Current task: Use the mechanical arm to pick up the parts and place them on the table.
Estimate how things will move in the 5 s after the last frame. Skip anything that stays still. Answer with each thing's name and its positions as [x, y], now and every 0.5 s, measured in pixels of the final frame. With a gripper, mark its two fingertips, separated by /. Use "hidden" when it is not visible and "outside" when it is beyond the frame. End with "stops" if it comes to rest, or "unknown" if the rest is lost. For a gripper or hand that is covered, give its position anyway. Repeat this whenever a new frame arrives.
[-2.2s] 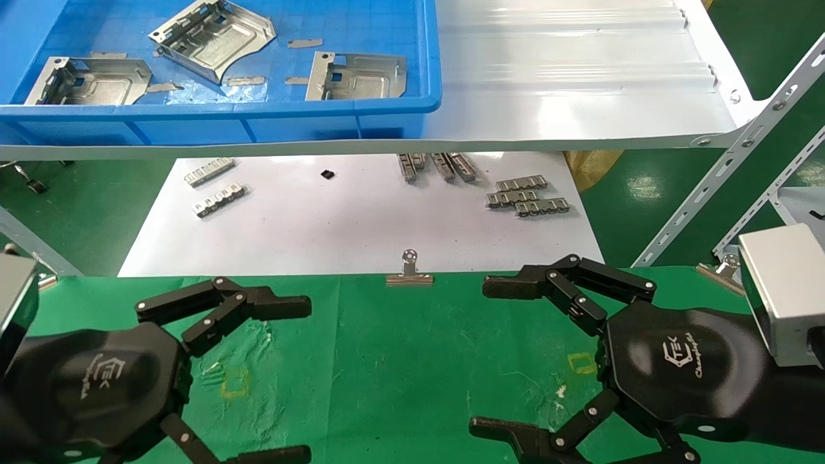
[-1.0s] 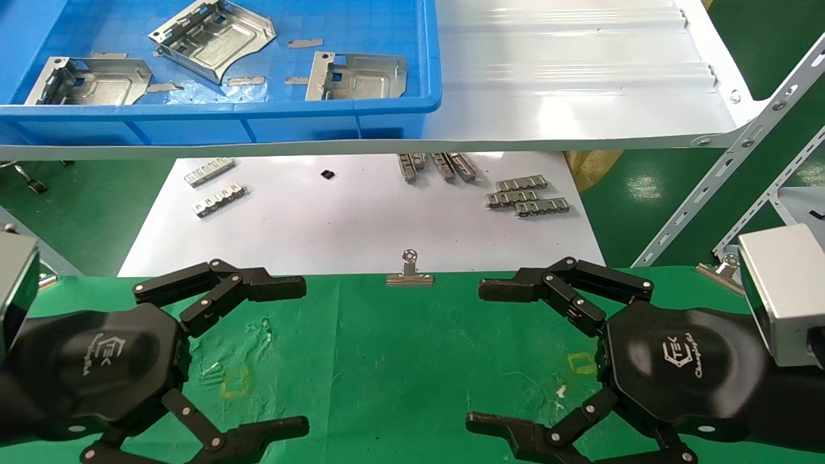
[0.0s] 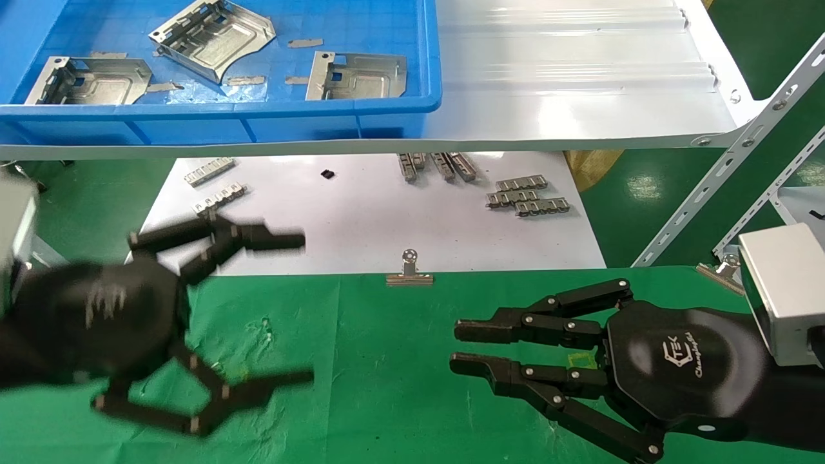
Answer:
stamped metal bracket: [213, 39] [213, 39] [213, 39] [213, 39] [213, 38] [216, 31] [232, 13] [282, 35] [313, 132] [285, 249] [247, 315]
left gripper: [304, 240]/[312, 375] [275, 32]/[309, 111] [250, 28]/[271, 81] [226, 24]/[232, 52] [208, 18]/[204, 29] [205, 10]/[201, 19] [217, 0]/[214, 8] [271, 8]/[273, 16] [321, 61]/[334, 85] [313, 171]/[328, 201] [280, 248]/[288, 275]
right gripper: [455, 330]/[451, 362] [454, 340]/[452, 352] [454, 340]/[452, 352] [454, 340]/[452, 352] [454, 337]/[452, 356] [458, 322]/[452, 374] [471, 298]/[459, 405] [480, 288]/[467, 421] stops

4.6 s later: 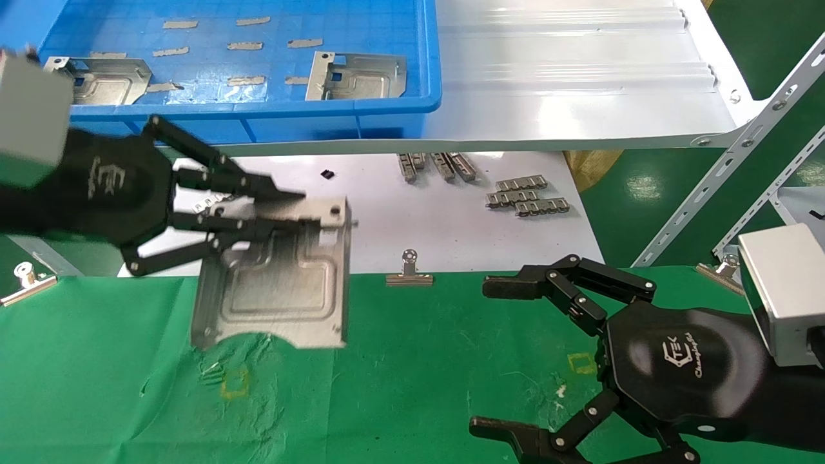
stamped metal bracket: [275, 272] [240, 326] [238, 343] [237, 360] [236, 372] [237, 379] stops
left gripper: [305, 196]/[320, 226] [273, 262]/[280, 287] [269, 285]/[272, 308] [264, 309]/[264, 329] [262, 327]/[259, 344] [263, 335]/[260, 351] [259, 339]/[256, 353] [260, 328]/[256, 359] [268, 310]/[269, 359] [279, 291]/[284, 357] [289, 272]/[299, 354]

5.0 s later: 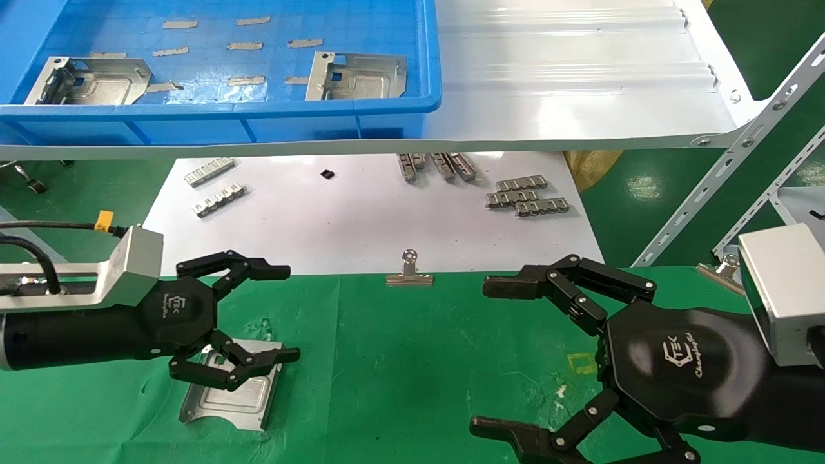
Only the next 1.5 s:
left gripper: [289, 272]/[299, 354] [301, 271]/[310, 365] [305, 278]/[312, 393] [305, 289]/[309, 431]

